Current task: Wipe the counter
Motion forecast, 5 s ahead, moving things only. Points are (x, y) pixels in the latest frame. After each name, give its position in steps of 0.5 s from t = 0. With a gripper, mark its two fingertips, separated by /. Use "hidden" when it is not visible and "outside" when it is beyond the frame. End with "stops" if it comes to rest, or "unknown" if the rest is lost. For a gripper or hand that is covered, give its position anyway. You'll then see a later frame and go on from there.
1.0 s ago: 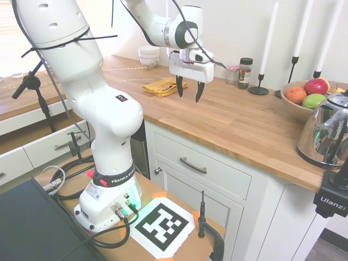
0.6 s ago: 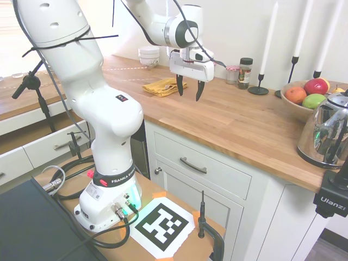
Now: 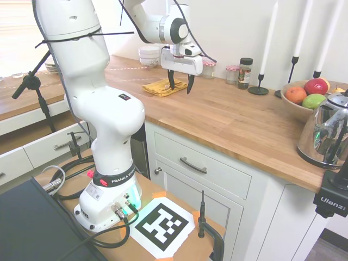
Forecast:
yellow folded cloth: (165, 87) (165, 87) (165, 87) (165, 87) (165, 87) (165, 87) (168, 87) (170, 87) (172, 87) (180, 88) (198, 93)
gripper: (188, 91)/(174, 87) (181, 83)/(167, 81) (178, 81)/(165, 80) (174, 83)/(161, 82) (176, 86)/(164, 86) (177, 86)/(164, 86) (176, 86)/(167, 86) (174, 86)/(170, 86) (172, 87)/(172, 87) (179, 87)/(179, 87) (198, 92)/(198, 92)

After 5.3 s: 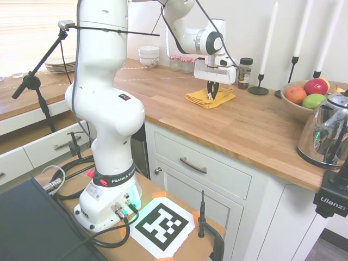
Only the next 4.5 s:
yellow folded cloth: (210, 97) (230, 105) (238, 109) (226, 105) (200, 98) (183, 94) (176, 92) (171, 90) (169, 89) (167, 89)
gripper: (211, 97)/(211, 97) (231, 106)/(231, 106) (239, 111)/(239, 111) (230, 107)/(230, 107) (201, 99)/(201, 99) (182, 94)/(182, 94) (173, 90)/(173, 90) (172, 90)/(172, 90) (170, 90)/(170, 90) (174, 88)/(168, 88)

